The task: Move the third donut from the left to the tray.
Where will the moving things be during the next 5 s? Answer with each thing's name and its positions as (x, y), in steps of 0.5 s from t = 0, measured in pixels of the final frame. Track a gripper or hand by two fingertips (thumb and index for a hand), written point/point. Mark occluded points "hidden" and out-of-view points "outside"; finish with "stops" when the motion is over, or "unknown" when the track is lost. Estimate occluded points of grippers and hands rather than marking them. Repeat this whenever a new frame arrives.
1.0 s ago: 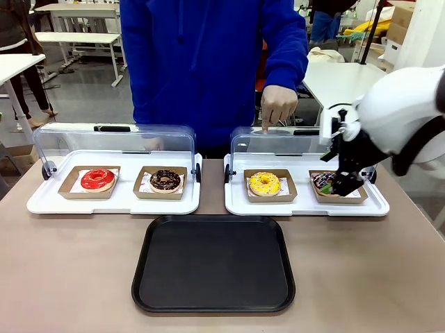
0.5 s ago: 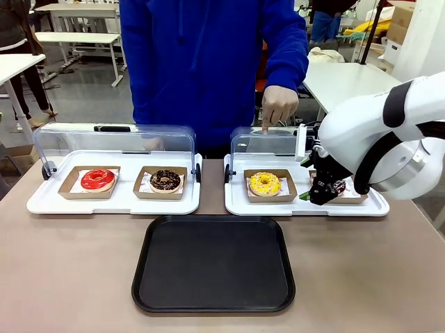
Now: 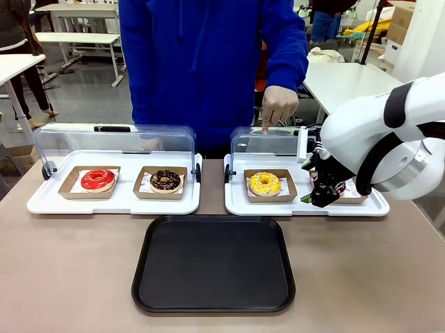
yellow donut in paper box: (268, 185) (268, 185) (268, 185) (268, 185) (268, 185) (268, 185) (268, 185) (267, 184) (266, 184) (266, 183) (267, 176)
human hand on the right: (266, 117)/(265, 133) (266, 117)/(265, 133) (266, 117)/(265, 133) (266, 117)/(265, 133) (266, 117)/(265, 133) (266, 117)/(265, 133) (266, 117)/(265, 133) (266, 117)/(265, 133) (266, 117)/(265, 133) (247, 117)/(249, 123) outside
robot's right gripper: (304, 171)/(302, 200) (302, 175)/(302, 203) (292, 173)/(294, 200) (281, 179)/(285, 204) (281, 183)/(286, 208) (283, 181)/(287, 206) (284, 194)/(285, 198) (284, 195)/(285, 200) (285, 200)/(285, 201) (284, 200)/(284, 200) (290, 189)/(290, 190)

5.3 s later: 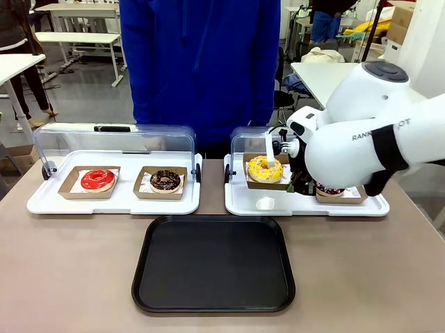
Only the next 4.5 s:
yellow donut in paper box: (268, 171) (256, 183) (233, 203) (222, 227) (211, 250) stops
robot's right gripper: (289, 190)/(289, 191) (278, 205)/(278, 205) (254, 227)/(254, 228) (240, 254)/(240, 254) (232, 272)/(232, 272) (233, 266)/(233, 282) (234, 254)/(234, 282) (240, 231)/(240, 268) (243, 228)/(245, 266) (243, 228)/(245, 266)

